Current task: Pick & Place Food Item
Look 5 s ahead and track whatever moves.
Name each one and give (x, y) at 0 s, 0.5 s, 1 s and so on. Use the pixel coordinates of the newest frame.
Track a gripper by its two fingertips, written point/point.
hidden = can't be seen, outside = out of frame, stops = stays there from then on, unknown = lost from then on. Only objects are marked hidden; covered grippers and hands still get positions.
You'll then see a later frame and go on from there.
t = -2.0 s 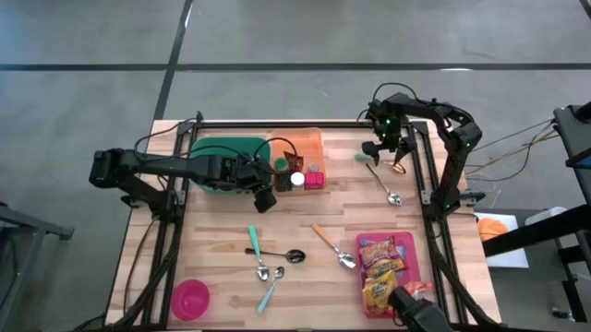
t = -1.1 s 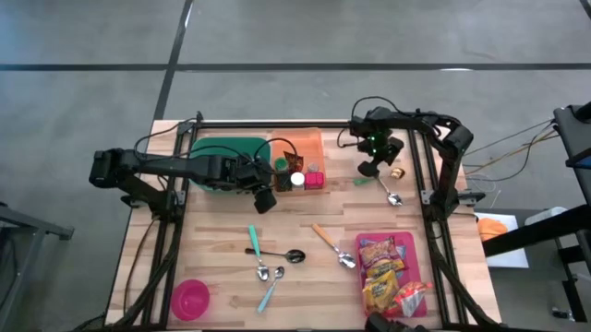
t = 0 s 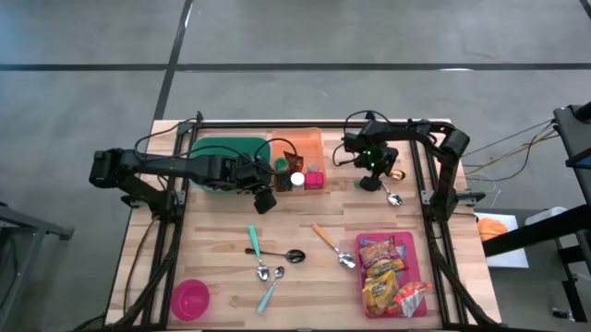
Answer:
gold spoon with green handle: (380, 179) (379, 182) (379, 184) (374, 181) (365, 184) (353, 184) (347, 188) (339, 195) (333, 196) stops
robot's left gripper: (265, 178)/(272, 190) (265, 178)/(272, 190) (265, 179)/(272, 191) (265, 179)/(272, 191) (276, 174)/(284, 185) (295, 174)/(302, 187) (304, 177)/(306, 193) (305, 179)/(310, 188) (300, 185)/(304, 192) (298, 192)/(301, 197) (296, 196)/(298, 202)
robot's right gripper: (379, 190)/(387, 177) (380, 185)/(381, 182) (380, 186)/(380, 186) (375, 183)/(376, 183) (368, 190)/(368, 190) (343, 189)/(344, 189) (335, 194)/(335, 194) (325, 200)/(325, 200) (319, 201)/(319, 201) stops

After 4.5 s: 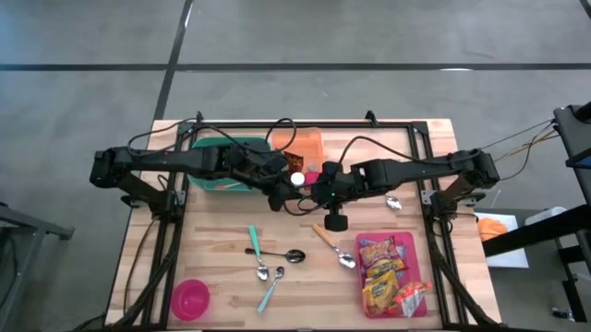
gold spoon with green handle: (331, 196) (330, 198) (329, 199) (329, 199) (329, 199) (328, 199) (323, 193) (299, 171) (281, 153) (285, 147) (289, 139)
robot's left gripper: (298, 192)/(301, 197) (296, 196)/(298, 202) (298, 199)/(300, 201) (297, 203)/(298, 205) (296, 203)/(296, 203) (295, 201)/(295, 201) (294, 197)/(294, 197) (283, 172)/(283, 172) (261, 158)/(261, 158) stops
robot's right gripper: (317, 202)/(317, 202) (318, 204)/(318, 204) (316, 207)/(316, 206) (315, 205)/(315, 205) (316, 206)/(316, 205) (315, 203)/(315, 203) (311, 207)/(311, 196) (313, 180)/(317, 168) (318, 182)/(325, 172) (301, 186)/(307, 176) (303, 172)/(307, 160)

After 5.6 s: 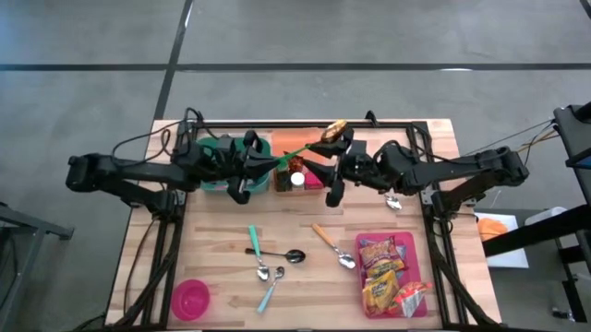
gold spoon with green handle: (310, 145) (313, 148) (315, 151) (316, 155) (313, 161) (310, 167) (306, 172) (304, 173) (302, 172) (295, 165) (270, 146)
robot's left gripper: (280, 160)/(280, 160) (285, 162)/(285, 162) (285, 166)/(285, 166) (286, 170)/(286, 170) (294, 176)/(292, 185) (290, 175)/(287, 190) (296, 180)/(294, 190) (295, 186)/(295, 186) (294, 184)/(294, 184) (286, 177)/(286, 177) (261, 153)/(261, 153)
robot's right gripper: (302, 162)/(305, 148) (303, 160)/(306, 146) (305, 153)/(305, 151) (304, 156)/(304, 156) (302, 162)/(302, 162) (300, 170)/(300, 170) (296, 176)/(296, 176) (296, 180)/(296, 180) (296, 180)/(296, 180) (294, 186)/(294, 173) (295, 184)/(300, 165)

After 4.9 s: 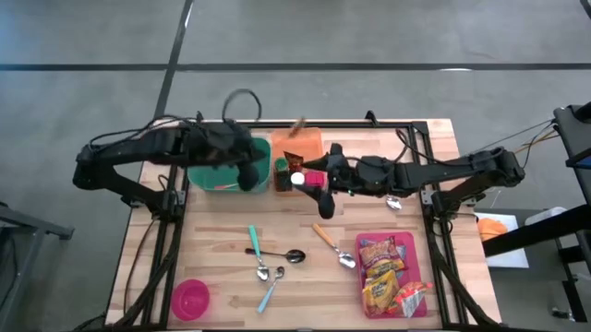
gold spoon with green handle: (277, 144) (241, 157) (237, 165) (237, 171) (241, 173) (241, 173) (242, 174) (243, 177) stops
robot's left gripper: (268, 159)/(268, 159) (230, 154)/(230, 154) (226, 173)/(226, 173) (224, 179)/(224, 179) (231, 177)/(231, 177) (231, 180)/(231, 180) (235, 181)/(235, 181) (232, 182)/(234, 186) (230, 175)/(234, 184) (225, 165)/(228, 175) (234, 173)/(235, 185)
robot's right gripper: (295, 183)/(300, 164) (305, 197)/(311, 180) (316, 219)/(321, 203) (316, 223)/(321, 206) stops

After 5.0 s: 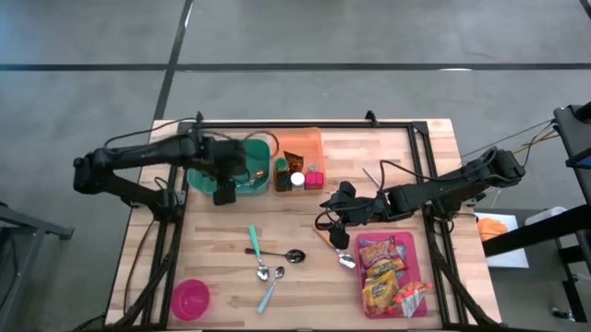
silver spoon with teal handle: (258, 253) (258, 253) (258, 253) (258, 253) (258, 253) (258, 253) (258, 252) (258, 252) (254, 228) (248, 187) (237, 176)
robot's left gripper: (234, 173)/(235, 185) (250, 202)/(247, 215) (254, 221)/(248, 232) (257, 232)/(248, 240) (261, 237)/(252, 244) (261, 238)/(251, 244) (258, 238)/(251, 242) (253, 240)/(251, 241) (256, 240)/(254, 242) (245, 192)/(245, 194) (225, 169)/(225, 171)

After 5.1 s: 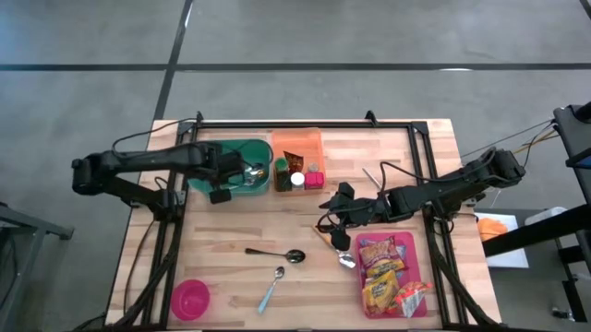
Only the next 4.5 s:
silver spoon with teal handle: (235, 173) (238, 180) (240, 182) (241, 186) (239, 189) (237, 193) stops
robot's left gripper: (224, 172)/(224, 175) (229, 184)/(230, 186) (229, 188)/(230, 189) (230, 194)/(231, 196) (226, 191)/(230, 199) (222, 188)/(230, 202) (224, 180)/(234, 194) (248, 197)/(252, 212) (271, 232)/(272, 245) (276, 246)/(275, 259)

